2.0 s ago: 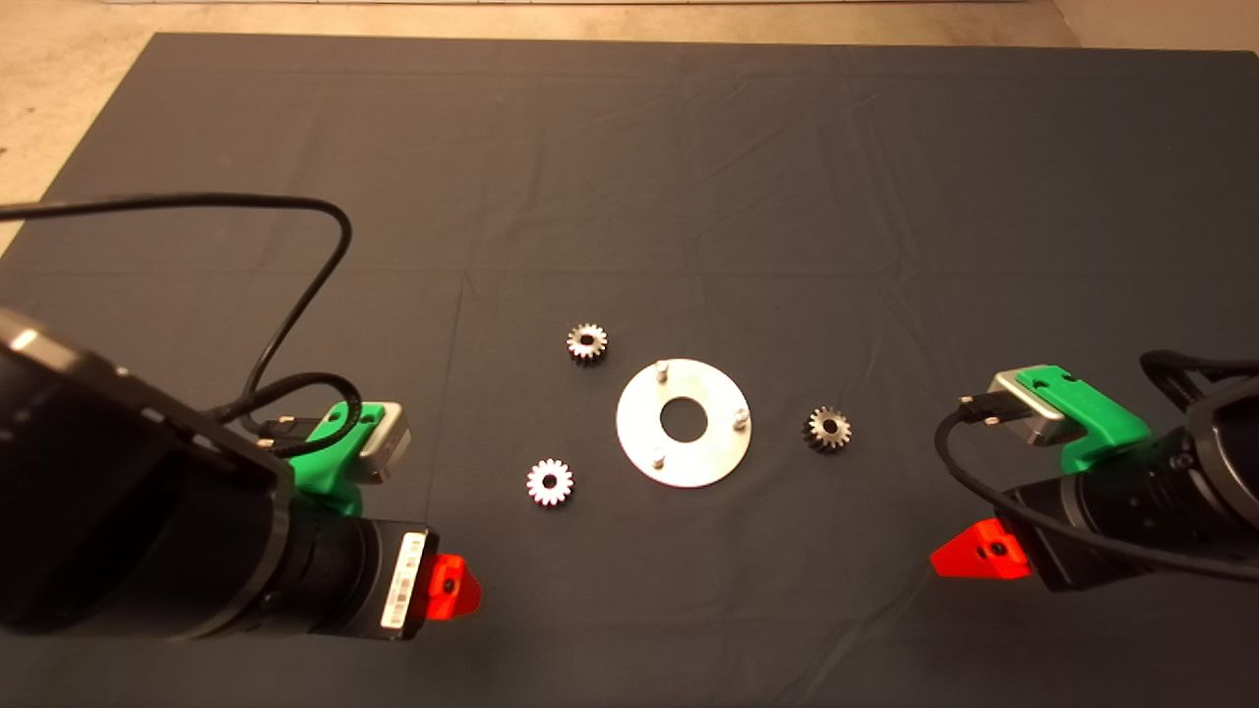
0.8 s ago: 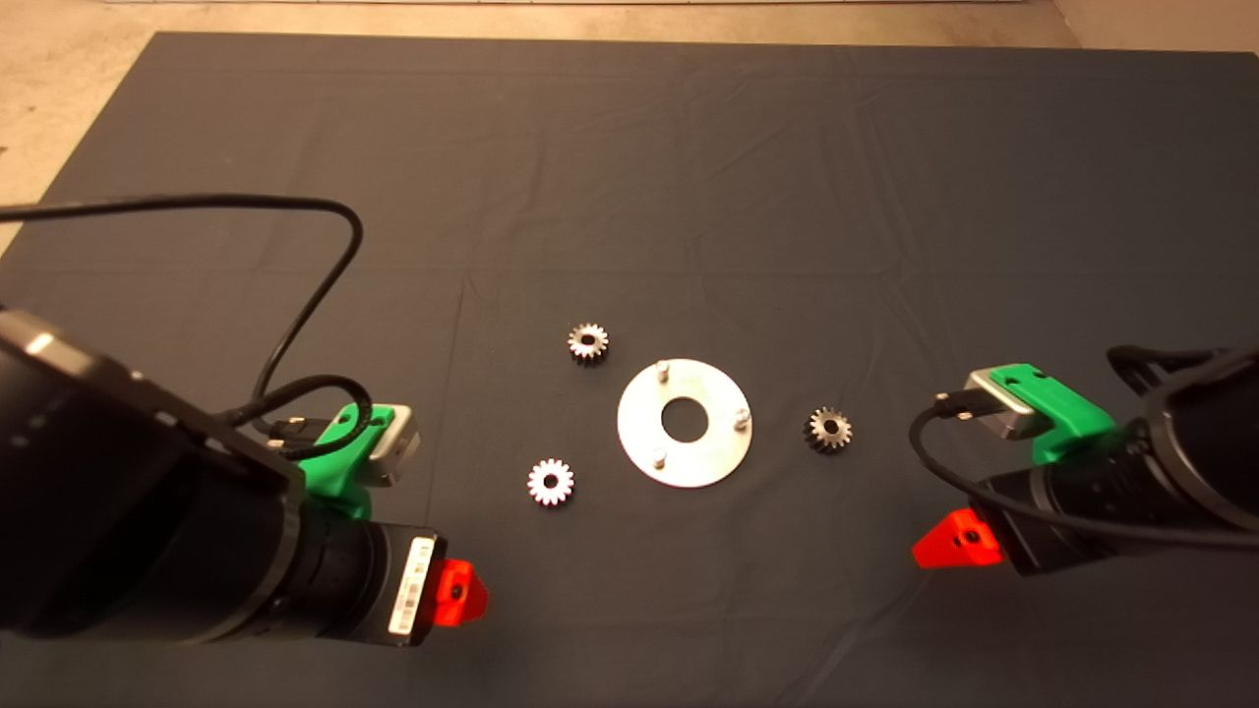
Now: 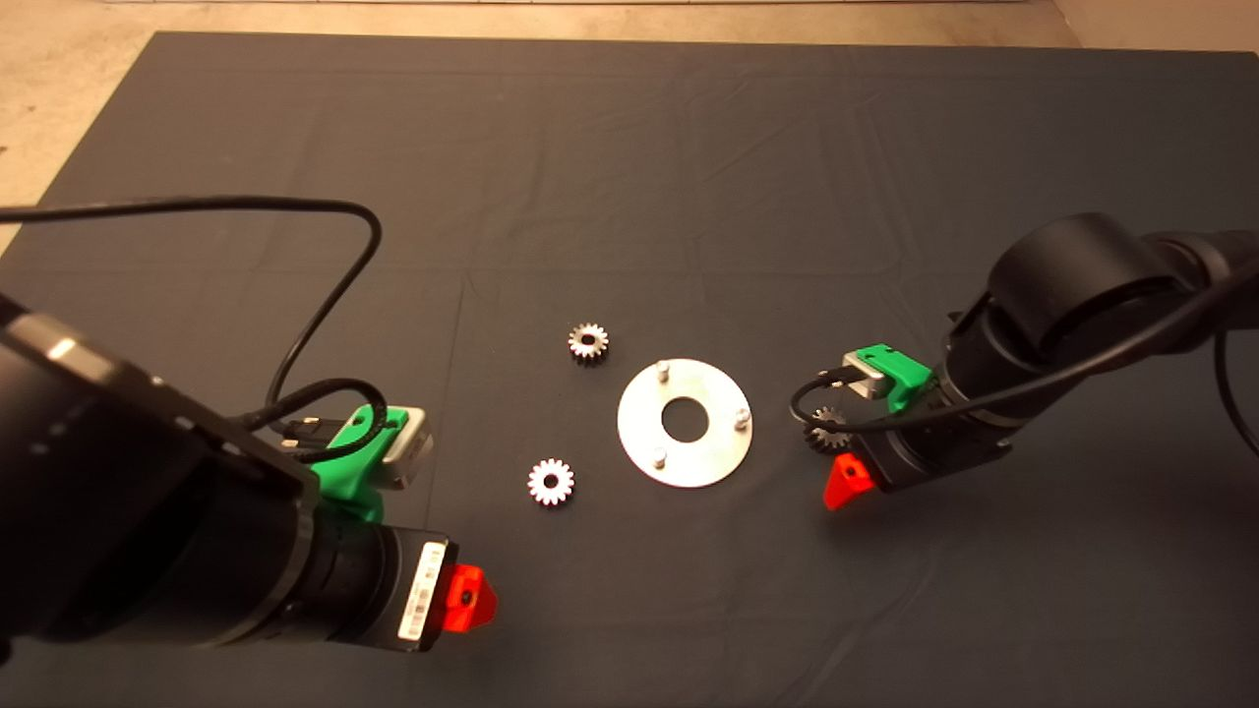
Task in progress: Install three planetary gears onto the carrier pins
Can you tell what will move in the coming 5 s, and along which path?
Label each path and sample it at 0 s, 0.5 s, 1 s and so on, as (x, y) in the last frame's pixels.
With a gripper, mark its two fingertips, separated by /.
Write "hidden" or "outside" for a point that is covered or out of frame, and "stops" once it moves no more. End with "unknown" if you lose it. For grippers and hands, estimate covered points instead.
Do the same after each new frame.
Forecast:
robot's right gripper: (838, 502)/(922, 476) (804, 477)/(881, 447) (804, 465)/(878, 432) (804, 467)/(873, 431) (816, 464)/(883, 425) (814, 453)/(879, 413) (802, 451)/(865, 409) (797, 443)/(854, 405) (802, 437)/(852, 406) (804, 434)/(852, 409) (805, 438)/(850, 419)

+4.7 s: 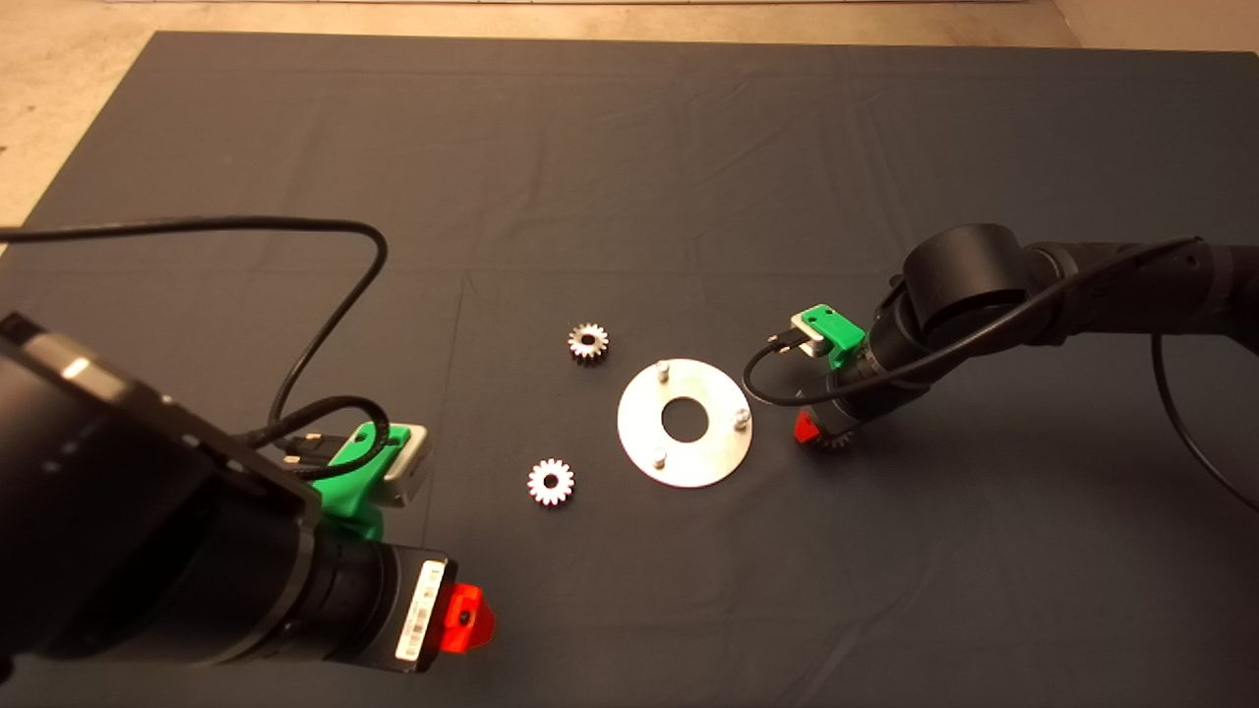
robot's left gripper: (337, 618)/(474, 631) (337, 618)/(474, 631) (337, 619)/(474, 632) (337, 620)/(474, 634) (336, 622)/(473, 637) (336, 627)/(473, 642) (336, 634)/(473, 650) stops
robot's right gripper: (805, 434)/(852, 413) (807, 443)/(848, 427) (809, 454)/(847, 440) (808, 458)/(845, 443) (799, 454)/(833, 435) (788, 445)/(820, 425) (790, 440)/(818, 423) (791, 439)/(818, 423) (791, 436)/(817, 421) (790, 398)/(817, 384) (758, 406)/(785, 389)

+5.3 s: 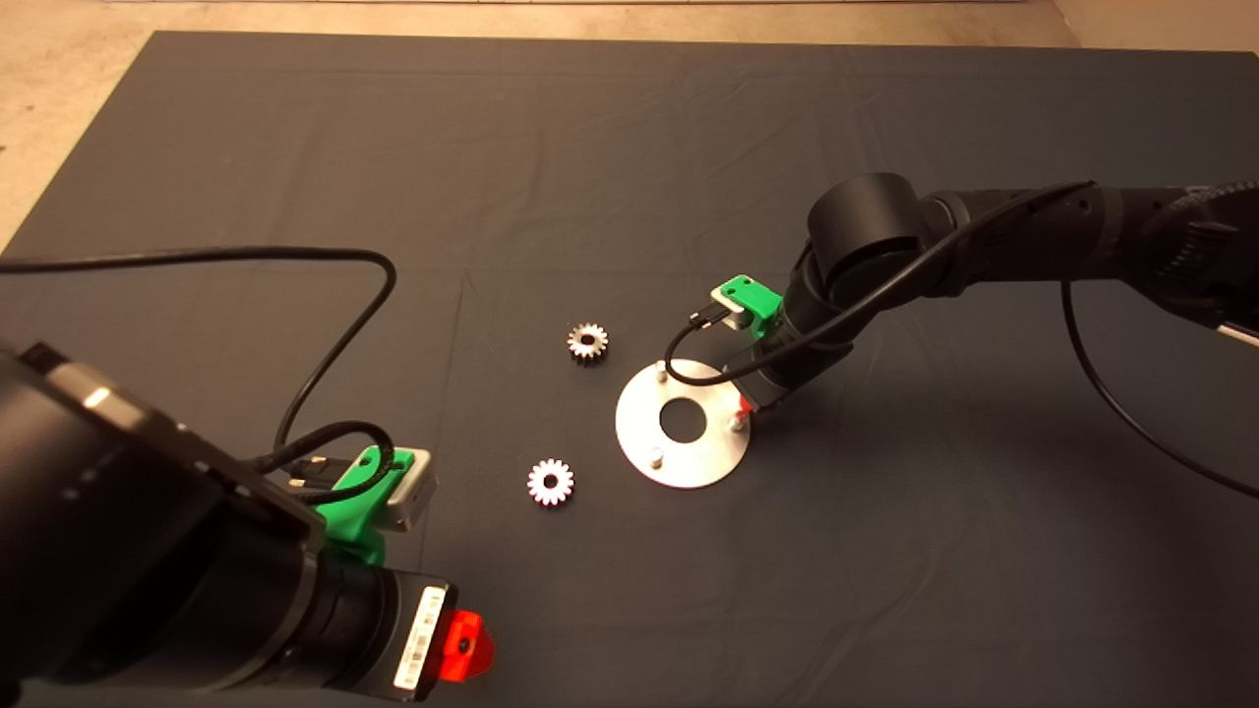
small metal gear: (761, 401) (745, 398) (742, 399) (742, 402) (741, 409) (740, 415) hidden hidden hidden hidden (728, 414)
robot's right gripper: (748, 405)/(775, 388) (730, 406)/(757, 388) (726, 405)/(753, 387) (727, 410)/(755, 393) (727, 418)/(755, 402) (725, 424)/(753, 407) (710, 434)/(738, 416) (708, 433)/(736, 416) (708, 432)/(736, 414) (709, 429)/(737, 411) (712, 419)/(740, 402)

